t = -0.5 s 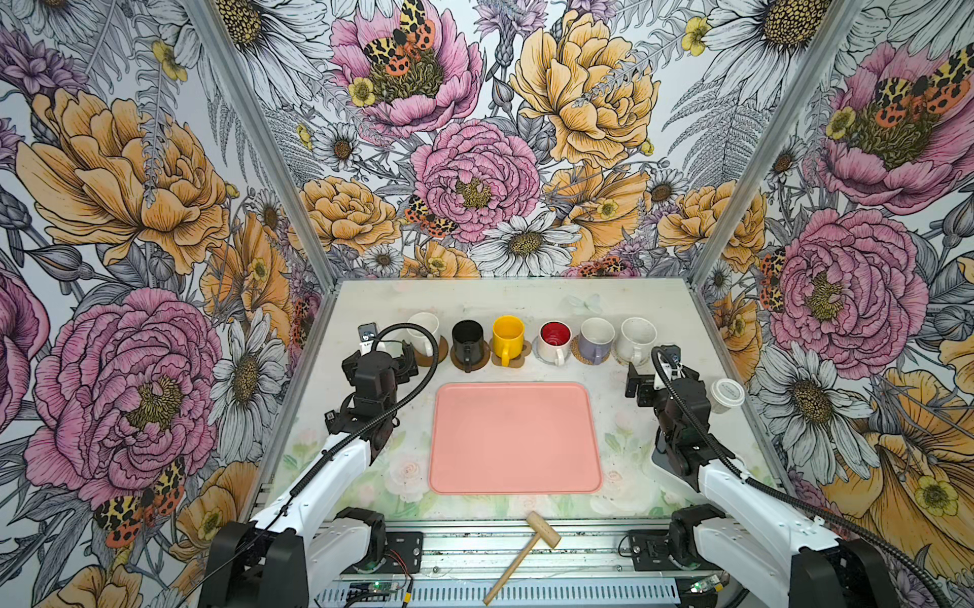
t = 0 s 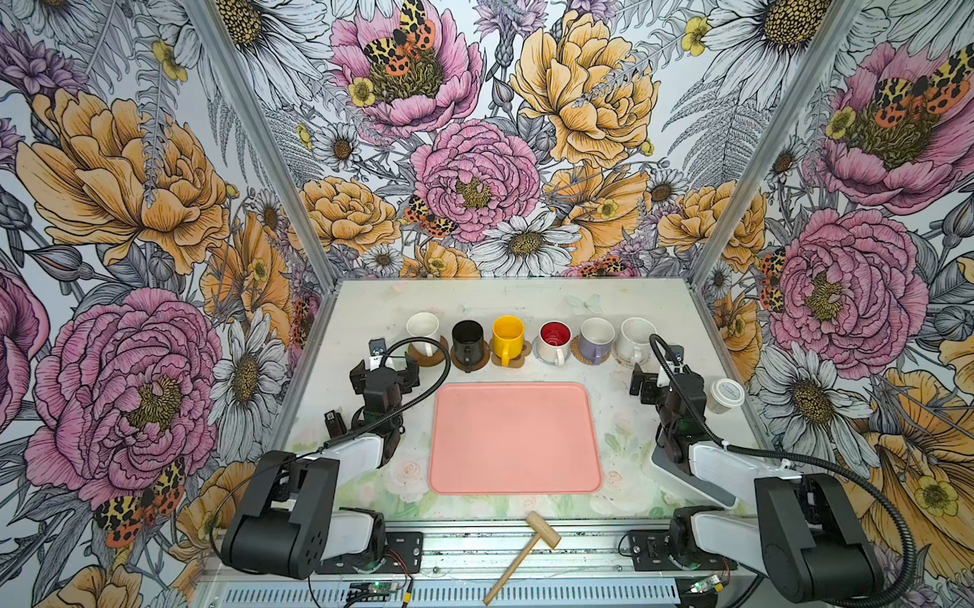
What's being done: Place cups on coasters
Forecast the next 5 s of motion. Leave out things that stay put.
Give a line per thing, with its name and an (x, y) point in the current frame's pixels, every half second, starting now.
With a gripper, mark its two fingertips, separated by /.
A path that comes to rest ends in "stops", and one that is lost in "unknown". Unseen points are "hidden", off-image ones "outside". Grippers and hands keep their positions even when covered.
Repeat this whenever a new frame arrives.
left gripper: (361, 365)/(412, 360) (356, 360)/(405, 353) (352, 356)/(397, 347) stops

